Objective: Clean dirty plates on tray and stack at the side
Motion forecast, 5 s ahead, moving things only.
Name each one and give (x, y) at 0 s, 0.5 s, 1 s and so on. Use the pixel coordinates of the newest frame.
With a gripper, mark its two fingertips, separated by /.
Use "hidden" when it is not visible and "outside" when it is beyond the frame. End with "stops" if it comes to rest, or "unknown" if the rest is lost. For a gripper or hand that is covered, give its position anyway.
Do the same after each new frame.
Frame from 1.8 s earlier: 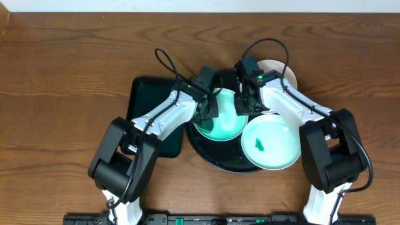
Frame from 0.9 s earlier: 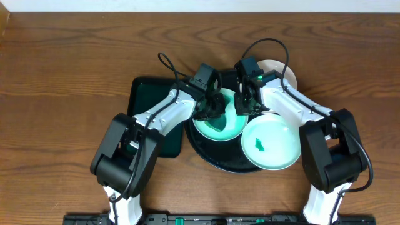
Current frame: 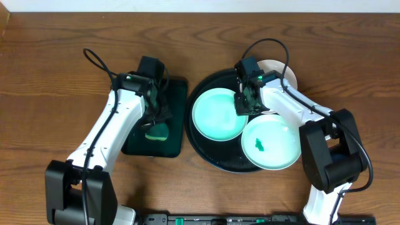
mint green plate: (220, 114) (220, 114) (220, 114) (220, 114) (220, 114) (220, 114) (220, 114) (224, 113) (225, 105) (214, 95) (194, 89)
robot's left gripper: (156, 120)/(158, 120) (153, 128)/(154, 128) (153, 125)/(155, 125) (147, 127)/(158, 124) (114, 108)/(133, 98) (105, 112)/(126, 98) stops
robot's right gripper: (245, 109)/(245, 109) (245, 109)/(245, 109) (245, 109)/(245, 109) (244, 110)/(246, 110) (240, 110)/(246, 110) (243, 110)/(246, 110) (245, 110)/(245, 110) (247, 112)/(247, 112) (254, 102)/(254, 102) (241, 91)/(241, 91) (209, 83)/(209, 83)

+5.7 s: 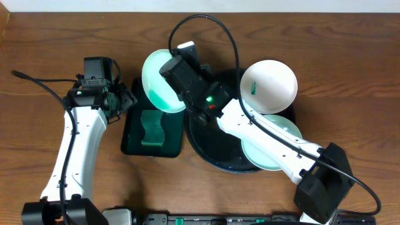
mint green plate: (166, 81) (166, 78) (166, 74) (166, 73) (164, 72) (164, 72) (166, 73) (175, 84) (218, 81) (269, 76) (320, 70)
robot's right gripper: (193, 70)/(193, 70) (190, 58)/(190, 58) (180, 53)/(180, 53) (175, 54)/(175, 54) (173, 50)/(173, 50) (170, 53)/(170, 53) (177, 61)/(177, 61) (197, 69)/(197, 69) (230, 63)/(230, 63) (300, 58)/(300, 58) (358, 74)/(358, 74)

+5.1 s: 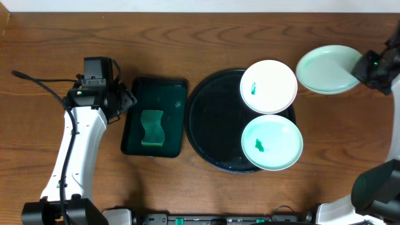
mint green plate: (330, 69) (329, 85) (329, 102) (328, 111) stops
mint plate with green stain: (272, 142) (272, 142) (272, 142) (272, 142) (272, 142) (271, 142) (267, 142) (266, 142) stops
robot's right gripper: (366, 77)/(366, 77) (365, 105)/(365, 105) (348, 123)/(349, 125) (332, 121)/(341, 126) (297, 131)/(310, 134) (299, 150)/(312, 153) (299, 151)/(299, 151) (275, 144)/(276, 144) (281, 140)/(291, 142) (288, 146)/(299, 148) (290, 156)/(293, 157)

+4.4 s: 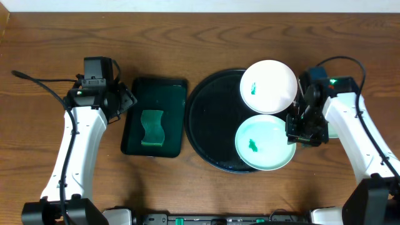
robot's right gripper: (289, 143)/(300, 145) (288, 156)/(294, 158) (283, 154)/(283, 154) (272, 152)/(282, 156) (278, 155)/(284, 158) (278, 159)/(283, 161) (280, 150)/(289, 153) (282, 168)/(289, 172) (289, 167)/(294, 170) (288, 162)/(294, 166) (288, 163)/(288, 163)

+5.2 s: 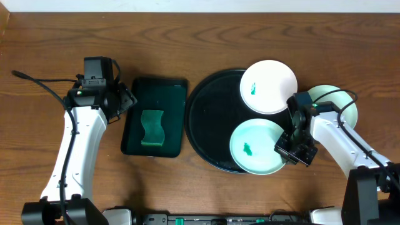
mint plate with green stain: (259, 146) (243, 134) (233, 128) stops
robot's right gripper: (284, 161)/(284, 161) (266, 144)/(266, 144) (256, 139)/(256, 139) (252, 132)/(263, 137) (255, 111)/(265, 110) (253, 117)/(260, 115) (257, 116)/(259, 115) (256, 116)/(259, 115) (256, 117)/(258, 116) stops

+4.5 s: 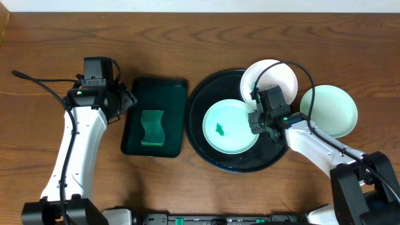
green sponge: (152, 128) (152, 128) (152, 128) (152, 128) (152, 128) (152, 128) (152, 128) (152, 128) (152, 128) (152, 129) (149, 120)
robot's left gripper: (105, 112)/(126, 98) (105, 112)/(126, 98) (105, 112)/(126, 98) (107, 118)/(128, 104) (114, 129)/(138, 116) (128, 130)/(151, 123) (140, 125)/(163, 120) (145, 125)/(159, 121) (146, 128)/(159, 125) (152, 127)/(154, 127) (148, 115)/(150, 114)
robot's right gripper: (257, 116)/(257, 116) (257, 117)/(257, 117) (256, 119)/(257, 119) (256, 120)/(257, 120) (258, 121)/(258, 121) (260, 122)/(260, 122) (260, 122)/(260, 122) (260, 122)/(260, 122) (260, 122)/(260, 122) (260, 122)/(260, 122) (257, 122)/(264, 121)

